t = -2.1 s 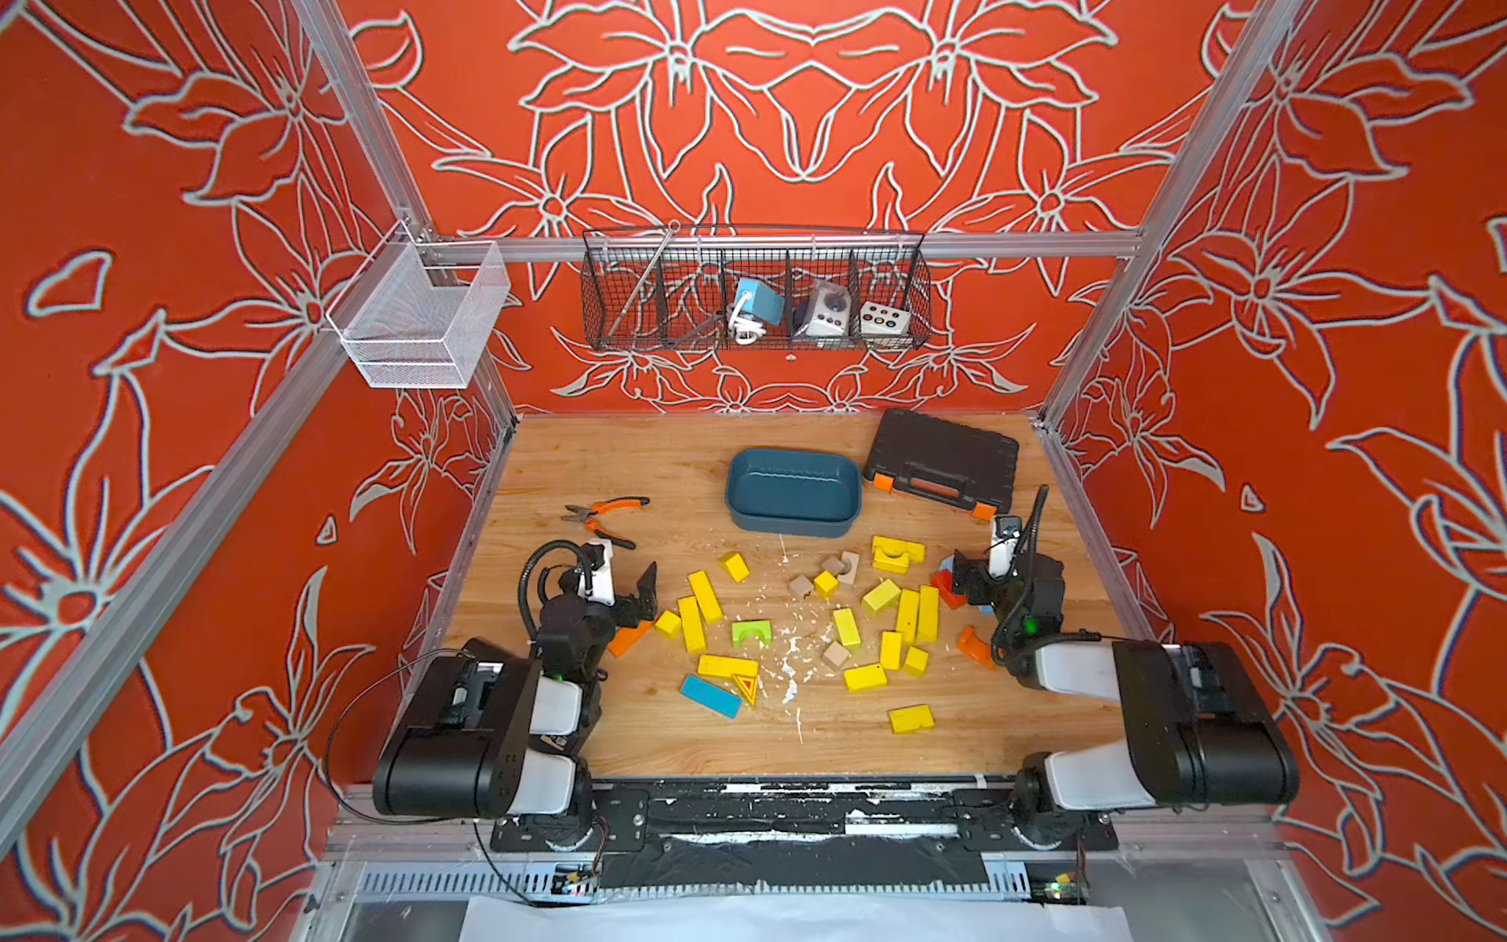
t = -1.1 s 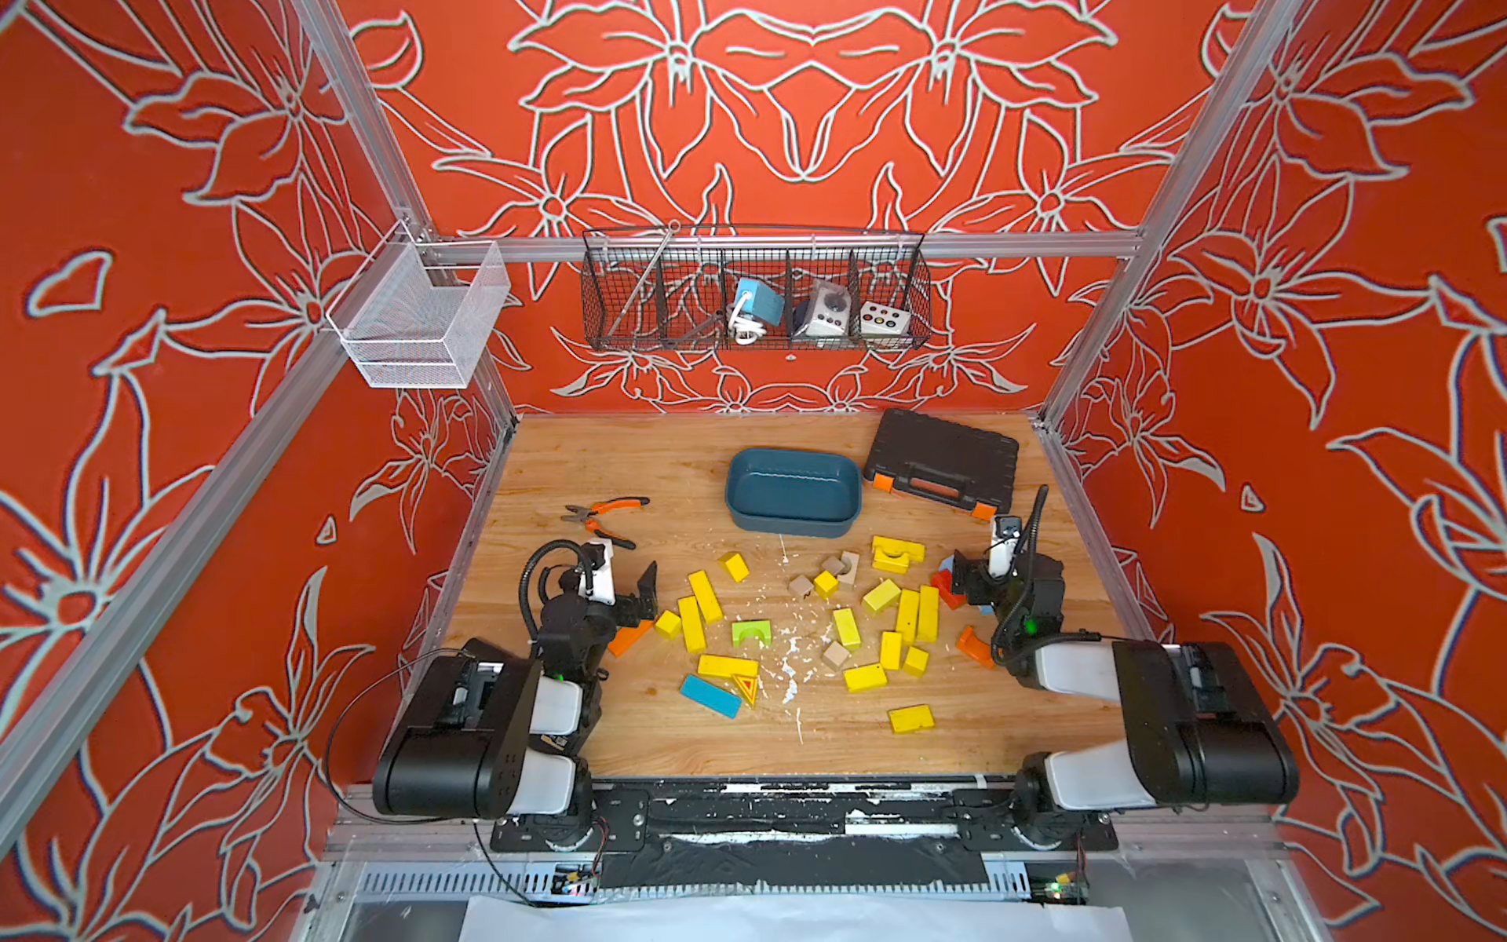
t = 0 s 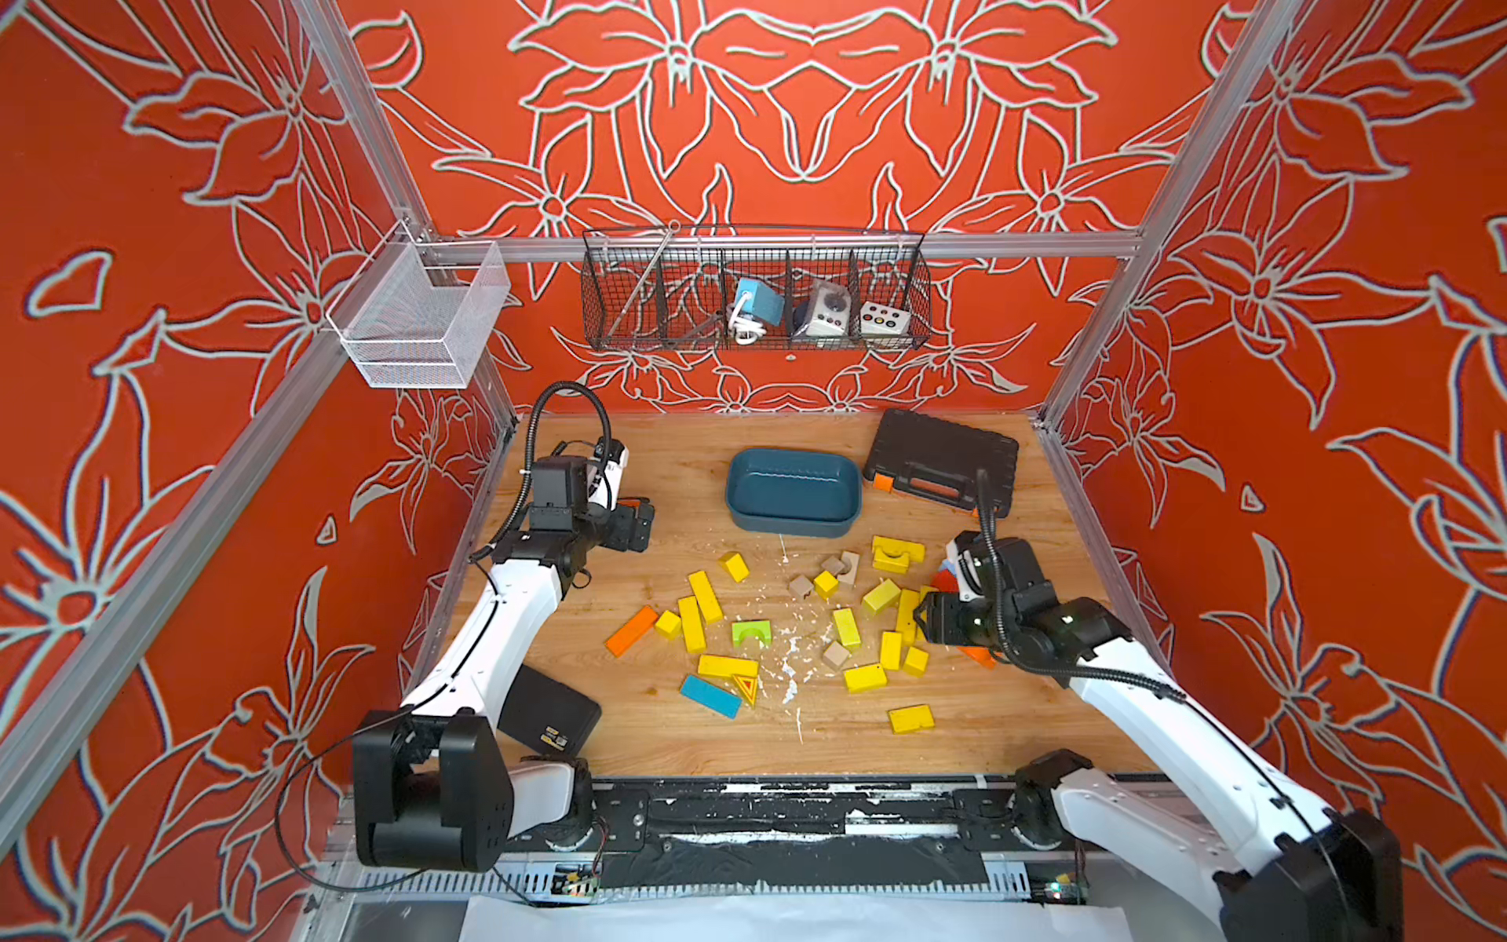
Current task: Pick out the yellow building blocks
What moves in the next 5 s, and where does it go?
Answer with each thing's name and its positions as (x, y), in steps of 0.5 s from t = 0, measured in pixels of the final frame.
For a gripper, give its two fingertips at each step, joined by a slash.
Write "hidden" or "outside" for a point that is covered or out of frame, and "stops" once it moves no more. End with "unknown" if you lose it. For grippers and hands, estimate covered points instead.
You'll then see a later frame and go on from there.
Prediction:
short yellow rectangular block: (890, 650) (890, 650) (890, 650) (890, 650) (884, 641) (856, 574) (812, 481) (820, 494) stops
left gripper: (648, 511)/(643, 549) (655, 527)/(649, 564) (657, 537)/(648, 573) (660, 540)/(650, 578) (662, 544)/(649, 582) (663, 552)/(648, 589) (671, 593)/(651, 628) (682, 619)/(657, 650) (684, 620)/(660, 648) stops
right gripper: (921, 601)/(925, 641) (889, 610)/(896, 650) (877, 609)/(884, 650) (866, 619)/(878, 656) (860, 625)/(882, 649) (836, 563)/(860, 582) (798, 475)/(824, 481) (807, 489)/(832, 495) (816, 497)/(839, 510) (831, 498)/(849, 520) (855, 502)/(867, 532)

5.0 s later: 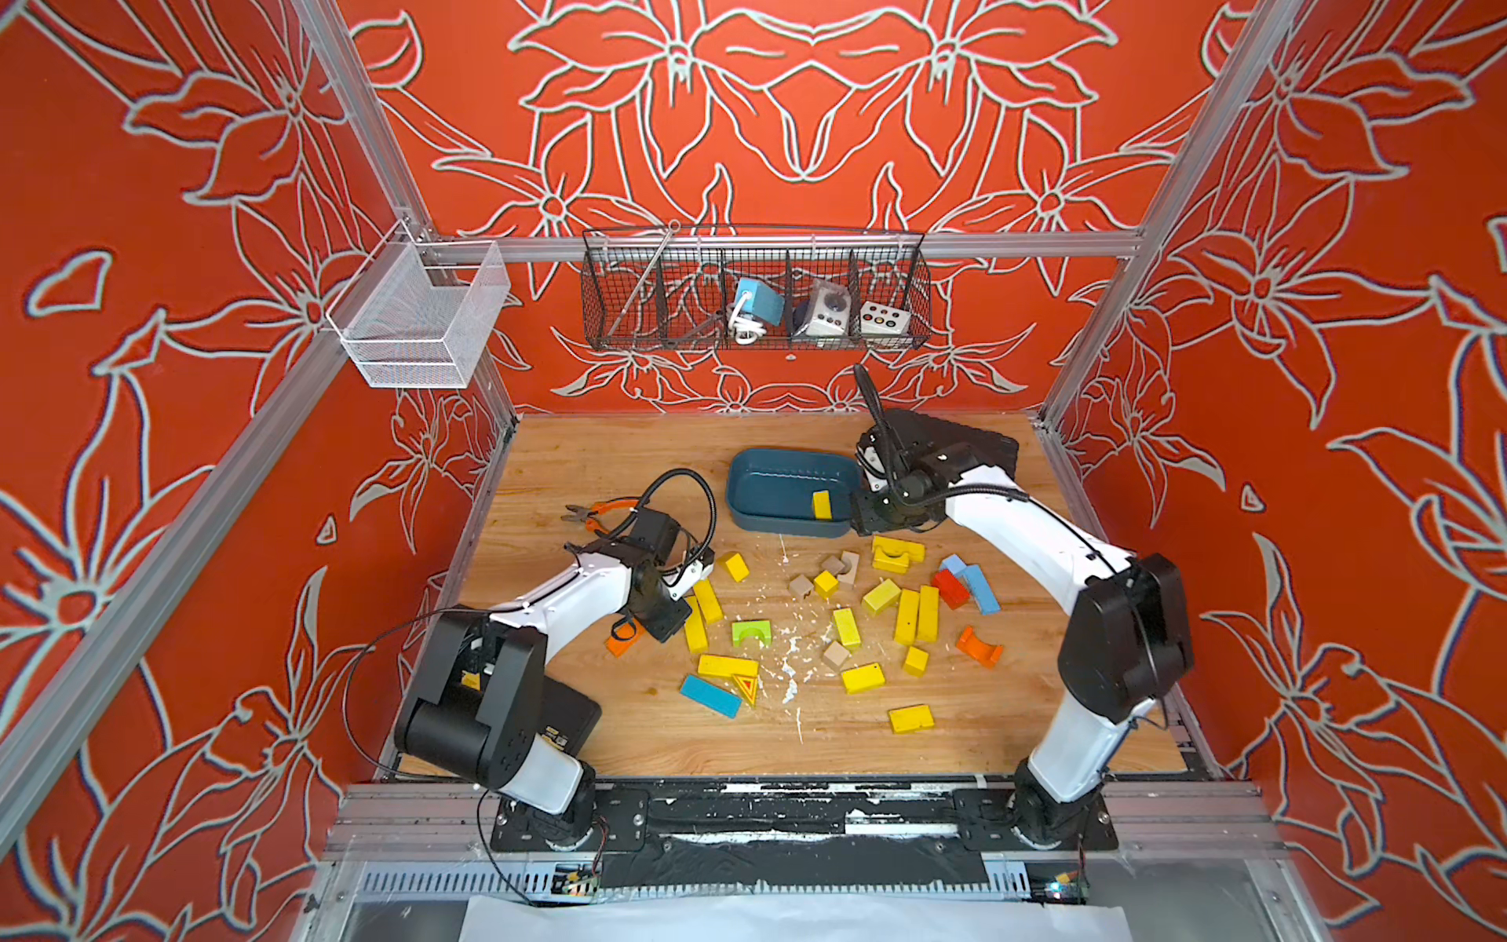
small yellow cube: (916, 659) (916, 659) (916, 659) (916, 659) (916, 659) hidden hidden hidden hidden hidden (805, 511)
left gripper: (685, 615)/(664, 638) (697, 535)/(678, 558) (751, 505)/(734, 526) (784, 489)/(767, 508) (780, 488)/(759, 509) (770, 478)/(745, 503) (728, 539)/(704, 568) (706, 603)/(681, 633) (704, 610)/(678, 641) (711, 610)/(686, 641) (717, 603)/(695, 633)
right gripper: (855, 502)/(867, 532) (892, 568)/(900, 603) (912, 607)/(919, 646) (917, 631)/(924, 669) (906, 635)/(914, 669) (899, 644)/(910, 675) (900, 650)/(911, 676) (881, 577)/(895, 603) (808, 497)/(824, 518) stops

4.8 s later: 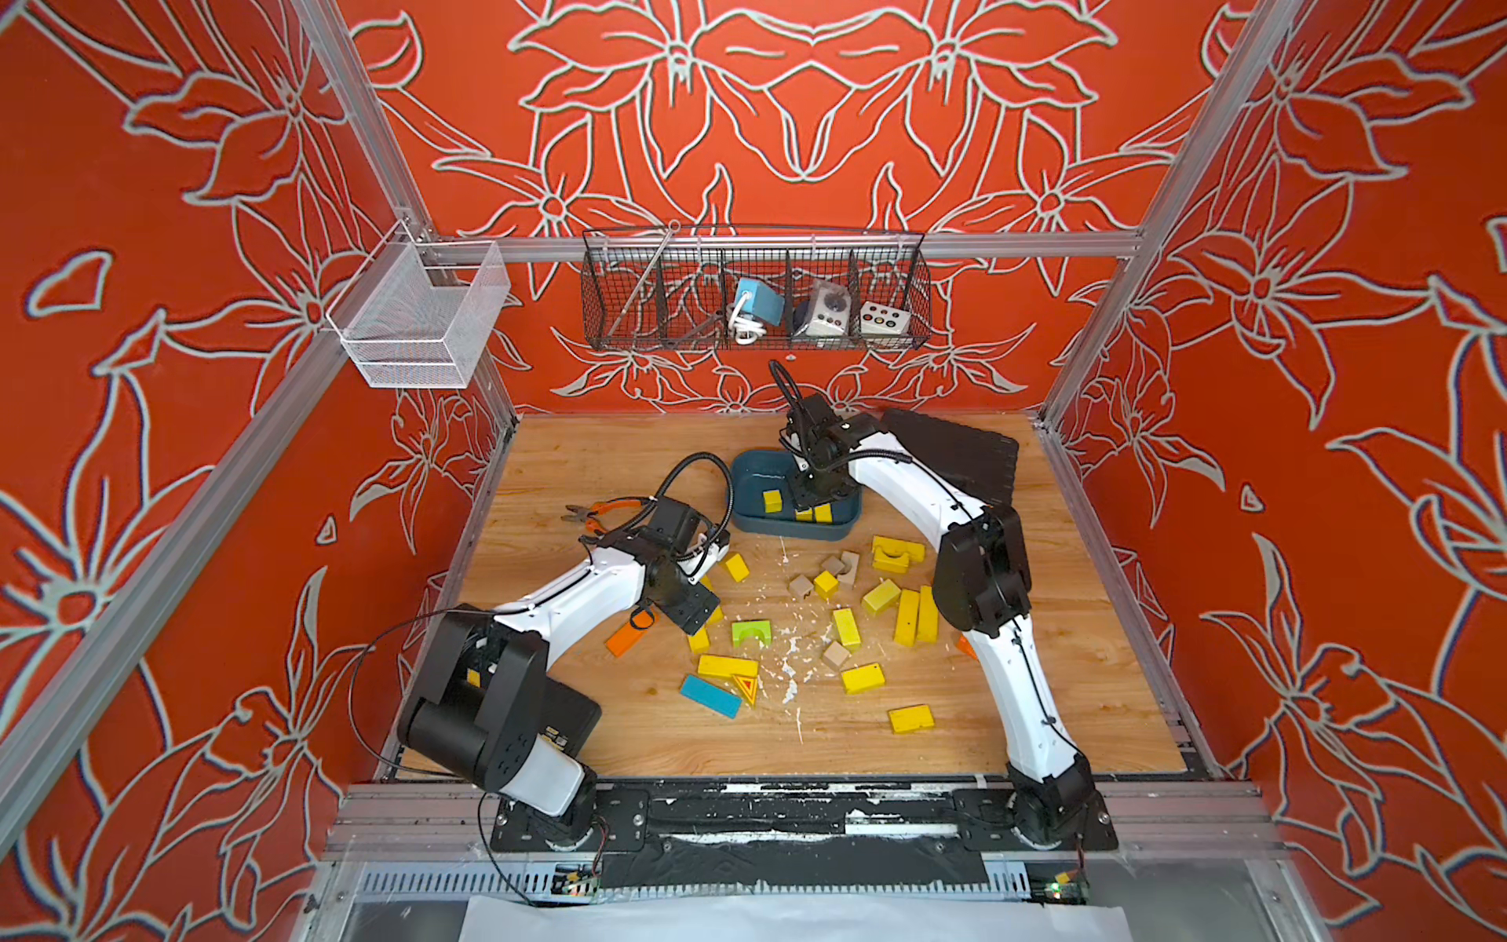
long yellow block: (692, 624) (692, 624) (695, 624) (695, 626) (688, 629) (678, 623) (680, 597) (726, 512) (745, 491) stops
left gripper: (716, 603)/(692, 633) (720, 603)/(698, 633) (719, 616)/(696, 646) (723, 621)/(701, 650) (714, 620)/(691, 646) (704, 623)/(678, 636) (704, 600)/(680, 607) (746, 512)/(722, 518) (765, 494)/(740, 497) (775, 496)/(749, 497) (780, 488)/(751, 495)
right gripper: (789, 490)/(812, 506) (813, 499)/(831, 529) (827, 507)/(841, 542) (831, 511)/(845, 546) (833, 513)/(848, 549) (838, 517)/(850, 551) (848, 526)/(860, 559) (878, 565)/(888, 604) (906, 613)/(913, 653) (926, 652)/(931, 692) (912, 630)/(917, 670)

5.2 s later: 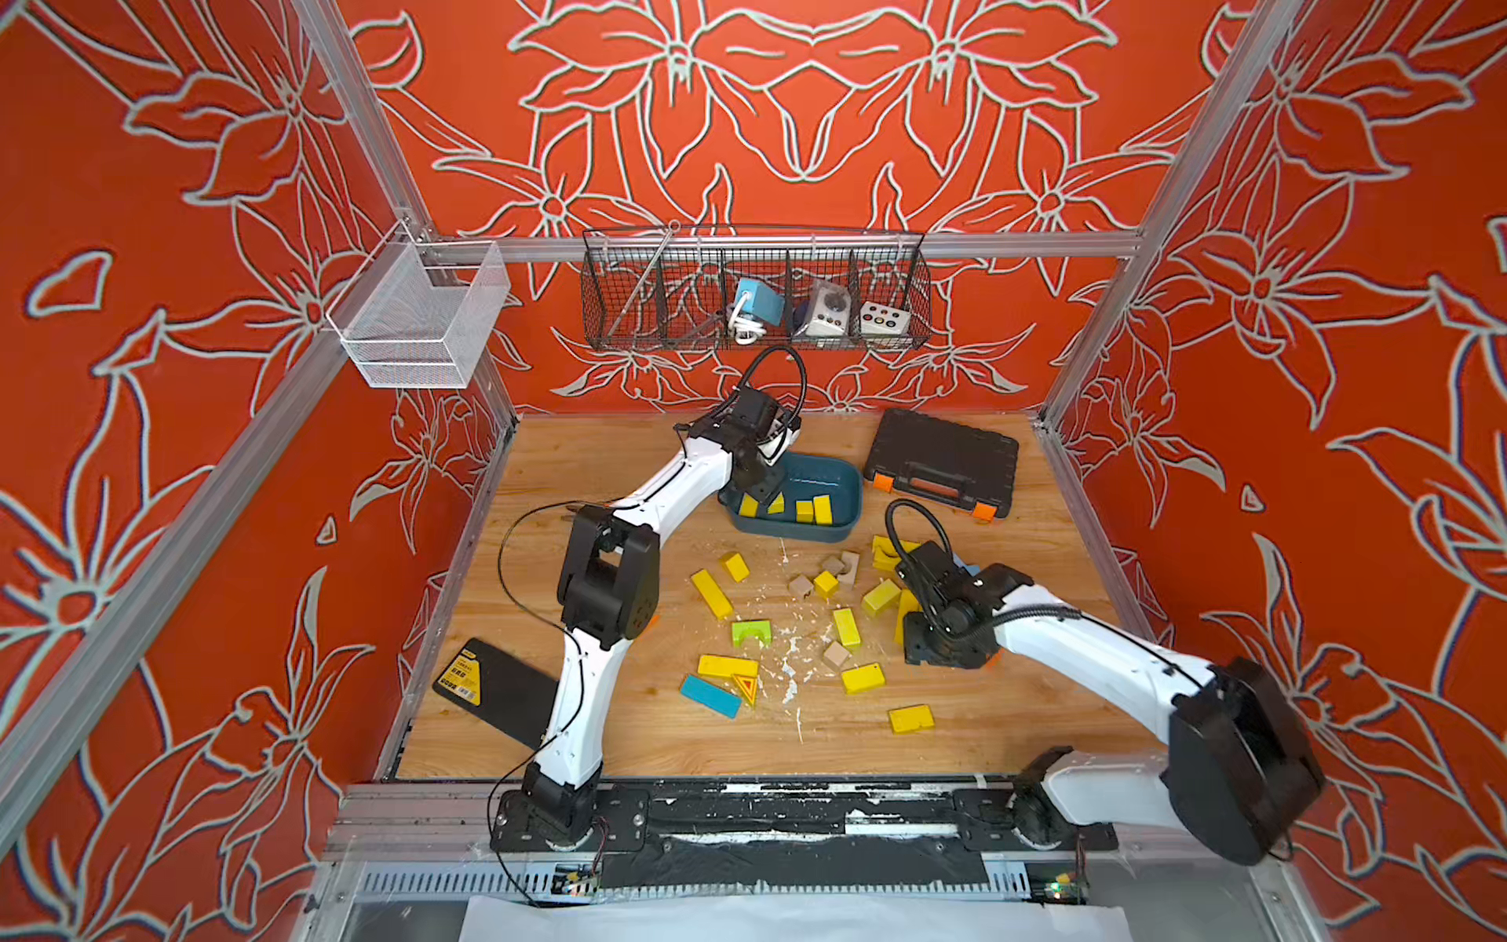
long yellow block: hidden (928, 615) (928, 615) (928, 615) (928, 615) (928, 615) (928, 614) (930, 612) (932, 606) (920, 556) (864, 490)
left gripper: (782, 485)/(751, 495) (775, 469)/(751, 492) (772, 483)/(746, 511) (769, 488)/(743, 518) (768, 490)/(742, 520) (767, 490)/(742, 520) (765, 491)/(742, 521) (762, 502)/(739, 533) (741, 543)/(718, 576) (720, 562)/(697, 593) (720, 577)/(697, 610)
right gripper: (907, 622)/(911, 662) (914, 586)/(921, 626) (909, 579)/(916, 622) (909, 577)/(916, 619) (911, 579)/(918, 621) (914, 587)/(921, 627) (916, 592)/(924, 631) (914, 600)/(933, 628) (916, 599)/(940, 619) (907, 552)/(933, 570) (857, 485)/(881, 504)

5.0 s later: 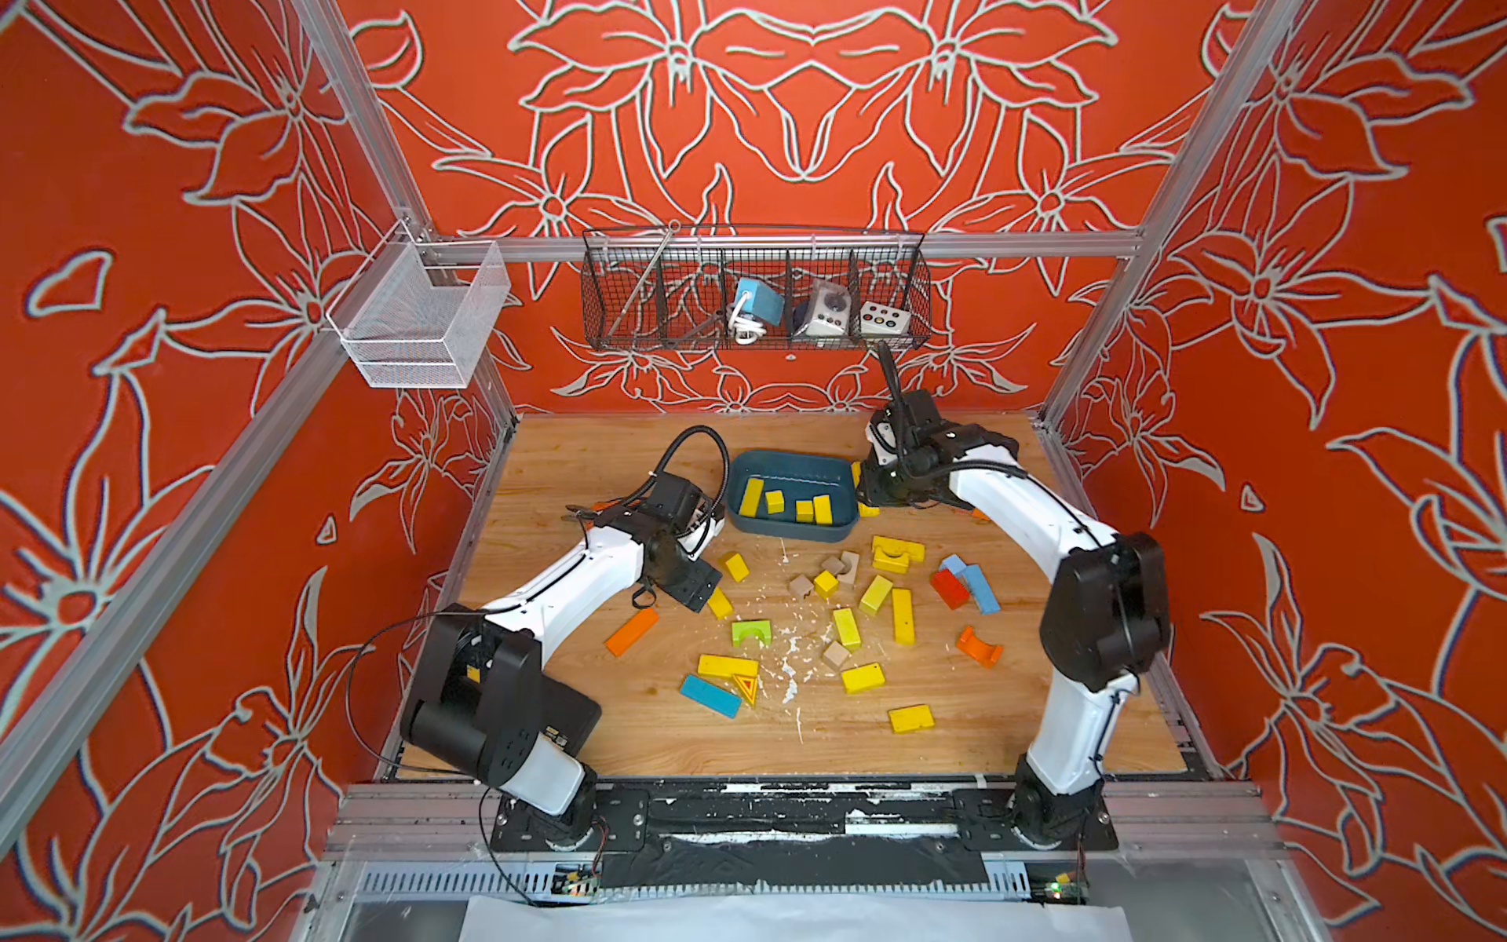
long yellow block: (864, 490) (832, 490) (835, 498) stops
long yellow block: (711, 596) (713, 596) (712, 596) (704, 596) (697, 596) (689, 587) (705, 538) (753, 488) (771, 500) (780, 506) (782, 506)
left gripper: (720, 577)/(697, 610) (728, 574)/(709, 605) (732, 573)/(713, 601) (725, 589)/(699, 603) (713, 596)/(687, 598) (708, 589)/(682, 590) (724, 541)/(698, 543) (770, 492)/(746, 494) (789, 505)/(766, 502) (795, 507)/(771, 504) (801, 499)/(772, 512)
right gripper: (857, 485)/(881, 504) (822, 483)/(845, 500) (824, 491)/(847, 505) (824, 495)/(850, 511) (838, 478)/(857, 502) (865, 493)/(876, 525) (889, 544)/(899, 583) (904, 598)/(913, 641) (900, 619)/(909, 661) (887, 614)/(896, 654) (881, 607)/(893, 645)

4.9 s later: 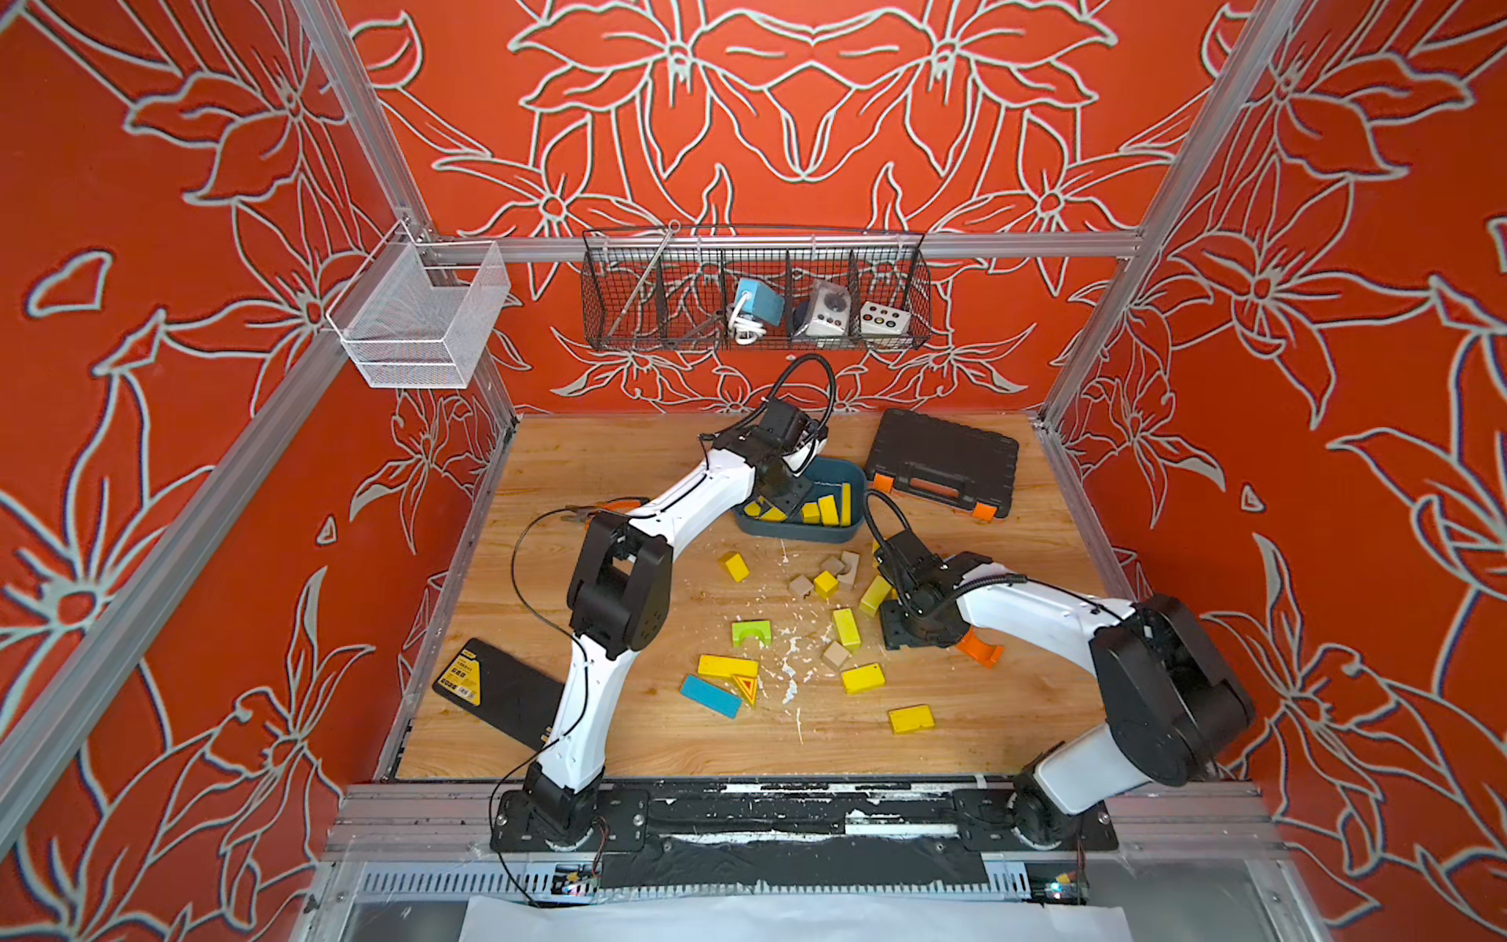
long yellow block: (902, 617) (904, 619) (904, 619) hidden (850, 497) (835, 499) (826, 500) (825, 503) (824, 505) (824, 506) hidden
left gripper: (805, 497)/(777, 506) (782, 507)/(754, 536) (742, 551)/(717, 584) (722, 576)/(699, 609) (726, 582)/(704, 615) (743, 563)/(725, 594) (752, 551)/(736, 582) (748, 552)/(732, 582) (743, 553)/(729, 582) (733, 546)/(717, 578) (699, 518)/(685, 553)
right gripper: (881, 608)/(890, 648) (885, 606)/(904, 636) (892, 604)/(917, 622) (882, 557)/(905, 577) (842, 498)/(864, 518) (823, 494)/(848, 511) (814, 493)/(839, 509) (817, 493)/(841, 515) (820, 494)/(842, 520) (820, 497)/(837, 530) (787, 518)/(803, 551)

